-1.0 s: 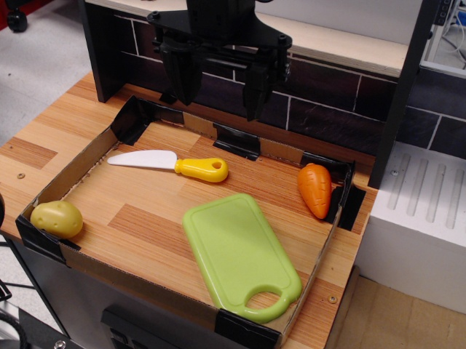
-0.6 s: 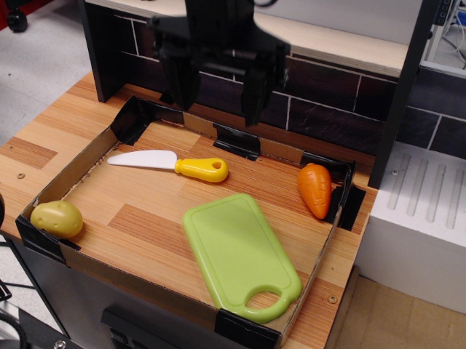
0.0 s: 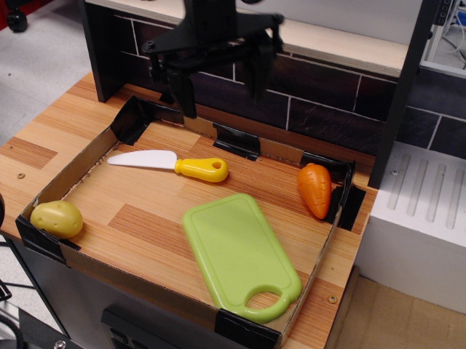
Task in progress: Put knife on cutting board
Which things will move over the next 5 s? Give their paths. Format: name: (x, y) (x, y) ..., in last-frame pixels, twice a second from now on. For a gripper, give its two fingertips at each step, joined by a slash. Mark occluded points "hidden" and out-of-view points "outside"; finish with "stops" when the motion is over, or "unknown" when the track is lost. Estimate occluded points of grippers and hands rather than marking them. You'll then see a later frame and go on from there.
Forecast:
toy knife with yellow handle: (172, 164) (172, 164) (172, 164) (172, 164) (172, 164) (177, 159) (178, 161) (204, 166) (243, 223) (245, 231) (245, 233)
black robot gripper: (190, 118)/(258, 99) (190, 144)/(238, 117) (189, 170)/(217, 136) (193, 180)/(221, 147) (196, 190)/(225, 158) (199, 187)/(224, 161) (199, 190)/(222, 169) (221, 199)/(250, 177) (248, 268)/(287, 254) (228, 274)/(287, 257) (215, 212)/(280, 182)

